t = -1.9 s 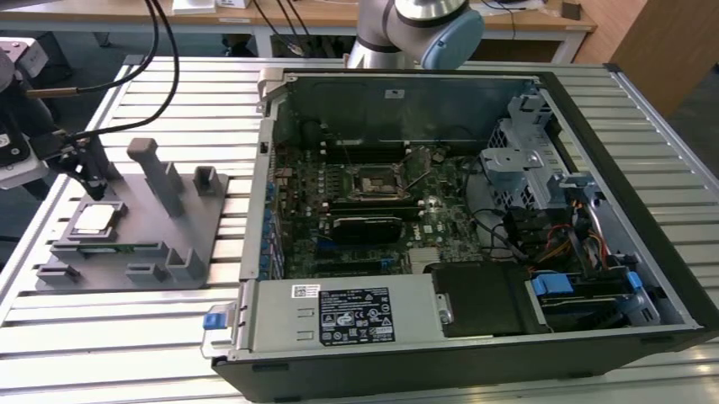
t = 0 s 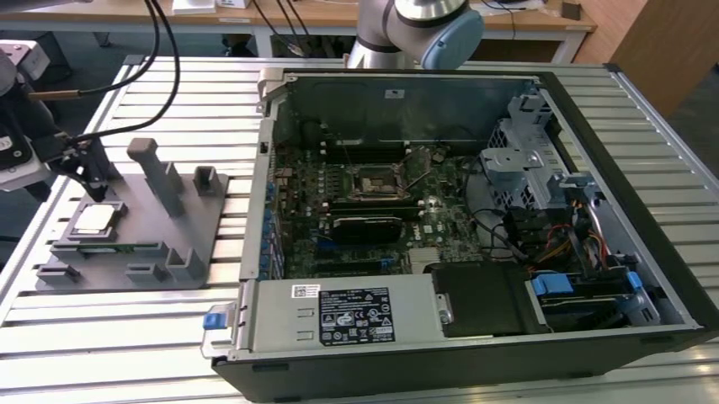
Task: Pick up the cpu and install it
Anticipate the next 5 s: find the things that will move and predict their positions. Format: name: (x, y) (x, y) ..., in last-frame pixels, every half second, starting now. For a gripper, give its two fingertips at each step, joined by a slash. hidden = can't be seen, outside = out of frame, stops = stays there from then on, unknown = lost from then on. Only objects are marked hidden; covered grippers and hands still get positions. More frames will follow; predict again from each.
gripper: (108, 216)/(62, 218) (109, 217)/(62, 219) (110, 218)/(63, 220) (115, 225)/(70, 227) (116, 225)/(70, 227) (117, 227)/(73, 229) stops

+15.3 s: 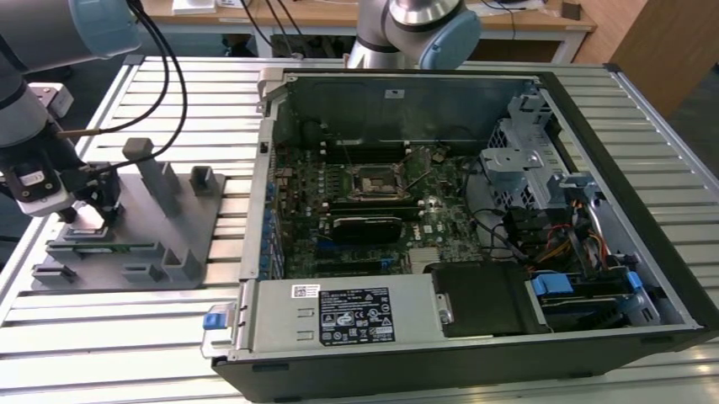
square silver CPU: (89, 218) (89, 218) (89, 218) (89, 218) (89, 218) (88, 218) (85, 215) (79, 210) (74, 205) stops
gripper: (118, 236)/(86, 237) (119, 235)/(83, 237) (118, 236)/(82, 237) (118, 236)/(82, 238) (118, 236)/(82, 238) (116, 237)/(85, 238) (114, 234)/(83, 235) (109, 229)/(78, 230) (105, 224)/(73, 225) stops

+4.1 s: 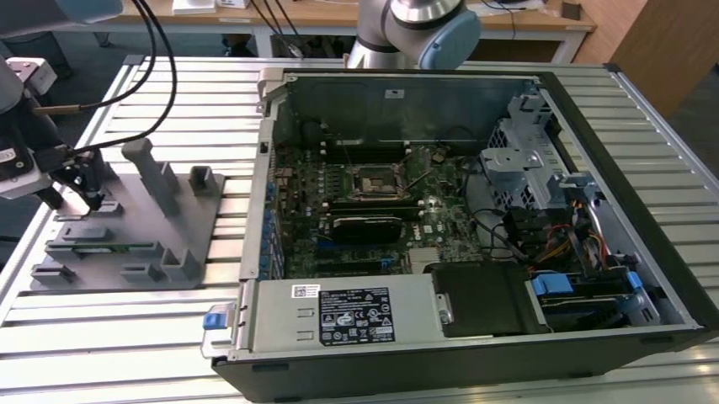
square silver CPU: (73, 204) (72, 203) (70, 201) (69, 199) (68, 198) (67, 197) (67, 197) (67, 197) (66, 196) (62, 193) (59, 189)
gripper: (104, 224)/(72, 225) (105, 224)/(72, 225) (104, 224)/(72, 224) (102, 221)/(69, 222) (100, 219)/(67, 219) (99, 218)/(66, 218) (99, 217)/(66, 218) (99, 217)/(65, 218) (98, 217)/(65, 218) (97, 215)/(64, 216) (94, 212)/(60, 213)

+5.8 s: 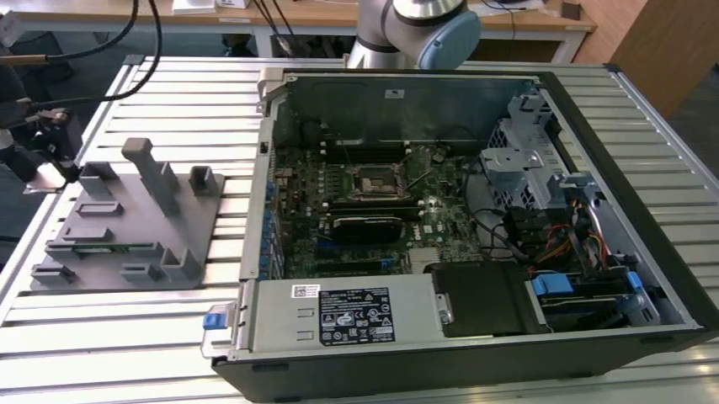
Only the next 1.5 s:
square silver CPU: (47, 177) (35, 165) (22, 152) (9, 137)
gripper: (83, 199)/(47, 199) (74, 188)/(37, 188) (64, 176)/(25, 176) (53, 163)/(13, 163)

